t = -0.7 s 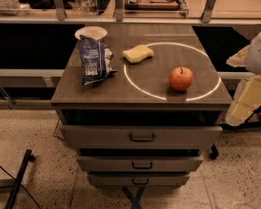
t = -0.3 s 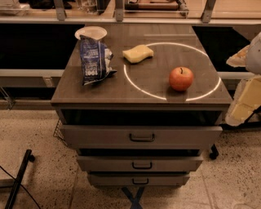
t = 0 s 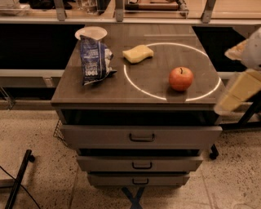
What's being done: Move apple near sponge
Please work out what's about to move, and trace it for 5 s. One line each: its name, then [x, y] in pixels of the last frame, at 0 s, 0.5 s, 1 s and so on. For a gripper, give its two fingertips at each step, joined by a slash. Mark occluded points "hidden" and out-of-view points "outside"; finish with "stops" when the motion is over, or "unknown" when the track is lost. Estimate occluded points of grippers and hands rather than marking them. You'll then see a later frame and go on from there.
red apple: [181, 79] [181, 79] [181, 79] [181, 79] [181, 77] [181, 74] [174, 66] [160, 51] [155, 41] [156, 39] [160, 42]
robot gripper with yellow fingers: [218, 111]/[226, 53] [191, 91]/[209, 44] [172, 86]/[198, 47] [164, 87]/[193, 56] [168, 84]/[189, 62] [170, 80]/[183, 65] [162, 71]/[175, 57] [149, 55]/[161, 42] [143, 46]/[155, 33] [144, 44]/[156, 31] [148, 47]/[160, 34]

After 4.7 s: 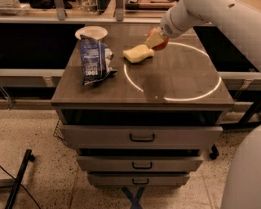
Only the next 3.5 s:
red apple: [158, 39] [161, 44] [164, 48] [166, 52] stops
robot gripper with yellow fingers: [146, 44]/[158, 31] [150, 49]/[161, 36] [153, 53]/[164, 40] [155, 57]/[165, 44] [155, 58]/[165, 45] [153, 62]/[172, 40] [163, 56]/[188, 31] [174, 50]/[201, 24]

